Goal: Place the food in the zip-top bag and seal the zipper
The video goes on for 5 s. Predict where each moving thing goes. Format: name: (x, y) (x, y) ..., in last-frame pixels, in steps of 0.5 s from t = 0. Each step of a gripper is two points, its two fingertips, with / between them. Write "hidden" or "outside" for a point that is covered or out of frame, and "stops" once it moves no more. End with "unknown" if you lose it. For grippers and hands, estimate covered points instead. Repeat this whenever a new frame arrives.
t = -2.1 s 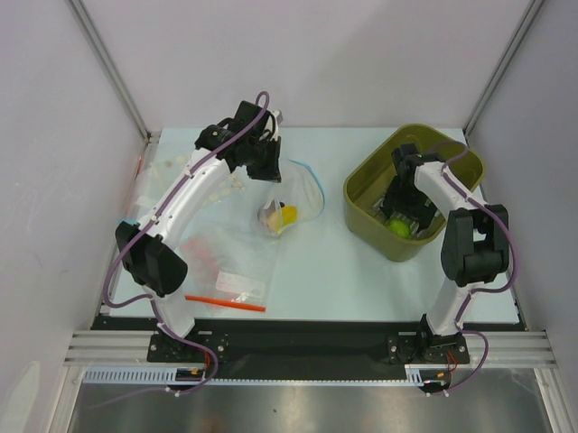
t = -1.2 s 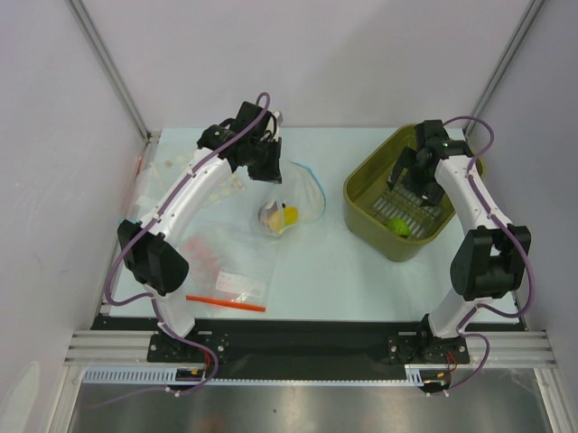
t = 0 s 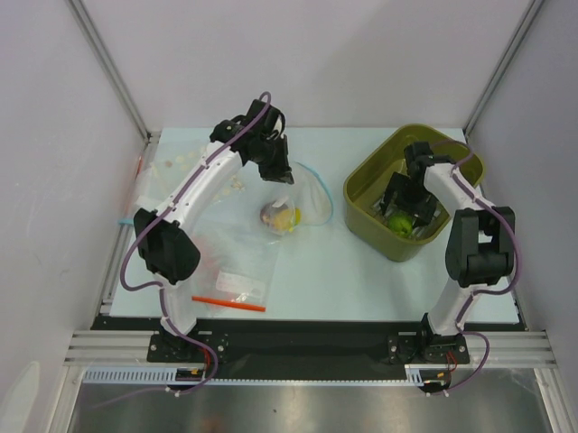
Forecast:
green fruit: (400, 224) (396, 225) (397, 226) (398, 226) hidden (408, 215) (407, 217) (405, 213) (402, 184) (346, 169) (315, 183)
yellow fruit: (288, 218) (290, 218) (291, 217) (292, 218) (290, 218) (291, 218) (290, 219) (289, 218) (291, 215) (299, 215) (307, 216)
dark red fruit: (274, 215) (275, 215) (273, 215) (272, 215) (271, 215) (271, 215) (271, 215) (271, 215) (273, 215) (279, 215) (290, 216)
robot's left gripper: (292, 182)/(292, 182) (290, 186)/(290, 186) (289, 187)/(289, 187) (289, 190)/(289, 190) (289, 188)/(289, 188) (292, 190)/(292, 190) (294, 192)/(294, 192) (295, 190)/(295, 190) (297, 186)/(297, 186) (301, 181)/(301, 181) (306, 181)/(306, 181)
robot's right gripper: (385, 214)/(414, 226) (392, 214)/(404, 219) (392, 189)/(419, 201) (387, 220)/(416, 230) (391, 221)/(402, 225) (387, 195)/(417, 206) (395, 204)/(424, 215) (399, 207)/(417, 214) (398, 182)/(417, 189) (343, 164)/(362, 165) (312, 183)/(329, 181)

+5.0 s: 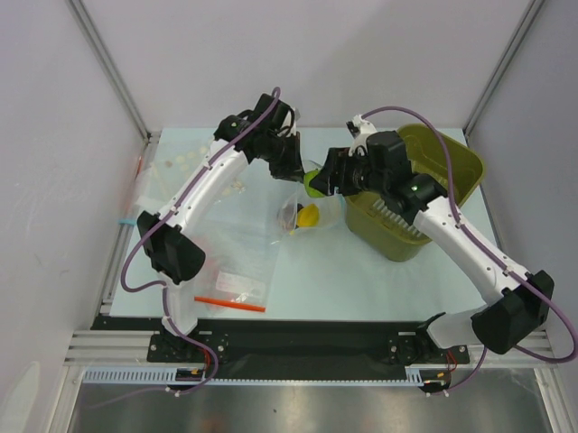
clear bag with blue zipper: (309, 200) (311, 197) (312, 196) (312, 206) (331, 221) (337, 228) (337, 227) (337, 226) (339, 226) (340, 231) (332, 244)
green fruit: (315, 183) (313, 207) (310, 221) (307, 232) (330, 246) (339, 252) (338, 250) (338, 248) (339, 246) (339, 250) (331, 264)
yellow fruit: (307, 216) (309, 210) (311, 206) (307, 219) (332, 233) (340, 238) (338, 238) (337, 238) (339, 237) (337, 245) (321, 259)
dark red fruit: (290, 216) (291, 222) (292, 226) (289, 239) (317, 256) (324, 260) (323, 260) (322, 261) hidden (323, 269) (316, 283)
robot's left gripper: (306, 181)/(306, 181) (309, 176)/(309, 176) (306, 177)/(306, 177) (302, 190)/(302, 190) (330, 217)/(340, 217) (300, 224)/(329, 231) (299, 247)/(322, 269) (323, 254)/(338, 273) (330, 263)/(333, 268) (328, 264)/(328, 264) (314, 268)/(314, 268)
robot's right gripper: (312, 183)/(329, 181) (309, 194)/(338, 193) (341, 203)/(363, 209) (345, 212)/(347, 212) (350, 211)/(350, 211) (353, 215)/(353, 215) (348, 215)/(348, 215) (350, 214)/(350, 214) (354, 214)/(354, 214) (354, 212)/(362, 216) (342, 216)/(364, 214)

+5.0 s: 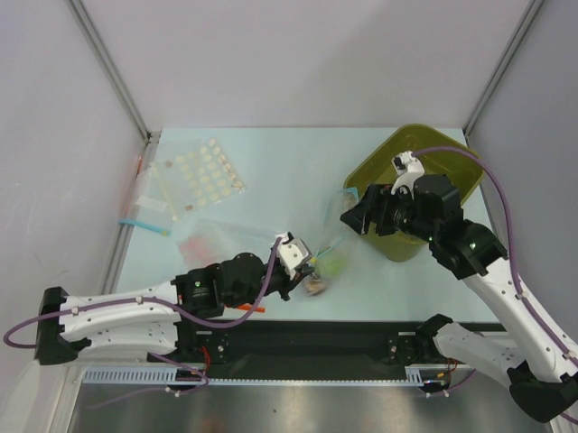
clear bag with blue zipper: (332, 244) (332, 246) (332, 248) (331, 247) (330, 246) (329, 246) (328, 246) (326, 247) (324, 247) (320, 250) (316, 256)
green fruit: (331, 264) (331, 269) (330, 269) (330, 269) (331, 270) (331, 270) (329, 269) (324, 267) (319, 266) (312, 267) (311, 270)
dark red fruit: (316, 283) (316, 286) (316, 286) (315, 285) (314, 285) (313, 285) (311, 283) (304, 277) (296, 272) (288, 270) (287, 276)
robot's left gripper: (314, 268)/(314, 268) (313, 275)/(313, 275) (310, 278)/(310, 278) (310, 274)/(310, 274) (309, 272)/(309, 272) (311, 268)/(313, 271) (309, 264)/(310, 266) (301, 258)/(307, 270) (307, 262)/(307, 262) (295, 254)/(295, 255) (295, 255)/(301, 266)
robot's right gripper: (342, 216)/(364, 214) (331, 242)/(337, 220) (319, 270)/(315, 250) (314, 275)/(309, 260) (310, 268)/(310, 266) (308, 266)/(308, 265) (308, 261)/(307, 260) (307, 253)/(306, 252) stops

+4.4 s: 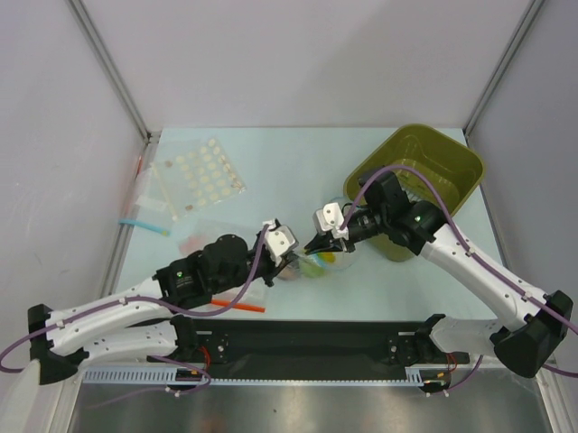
clear bag with blue zipper: (321, 249) (317, 255) (314, 261) (308, 265) (298, 268) (282, 261) (280, 252) (291, 252) (308, 250) (316, 245) (325, 230)
green fruit: (312, 266) (312, 270) (311, 273) (307, 278) (301, 280) (292, 268) (290, 261) (303, 264) (323, 265) (339, 258) (341, 252)
yellow fruit: (325, 256) (320, 259) (316, 262) (311, 268) (302, 277) (280, 282) (271, 274) (286, 276) (312, 279) (328, 272) (328, 269)
dark red fruit: (288, 269) (287, 275) (286, 281) (280, 285) (270, 288) (249, 279) (243, 263) (257, 263) (280, 268) (295, 260) (298, 255)
robot's left gripper: (297, 254)/(297, 254) (294, 256)/(300, 266) (302, 254)/(304, 257) (303, 258)/(303, 258) (295, 251)/(295, 251) (274, 226)/(274, 226) (254, 209)/(254, 209) (259, 213)/(259, 213) (267, 214)/(267, 214) (253, 200)/(285, 214) (247, 184)/(283, 193)
robot's right gripper: (306, 250)/(306, 249) (305, 249)/(305, 248) (305, 250)/(304, 249) (305, 252)/(305, 251) (305, 247)/(305, 246) (319, 245)/(319, 245) (339, 261)/(339, 260) (349, 264)/(349, 263) (362, 249)/(363, 249) (357, 232)/(383, 218) (417, 199)/(452, 215)

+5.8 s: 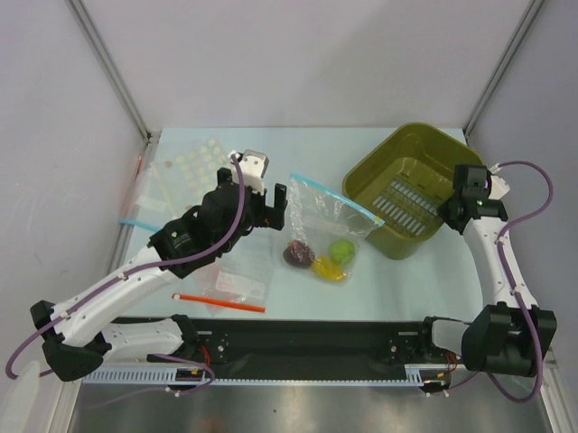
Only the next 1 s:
olive green bin: (412, 189) (396, 171) (409, 180)
robot's right gripper: (448, 217)/(449, 217) (436, 200)/(436, 201) (444, 199)/(447, 202)

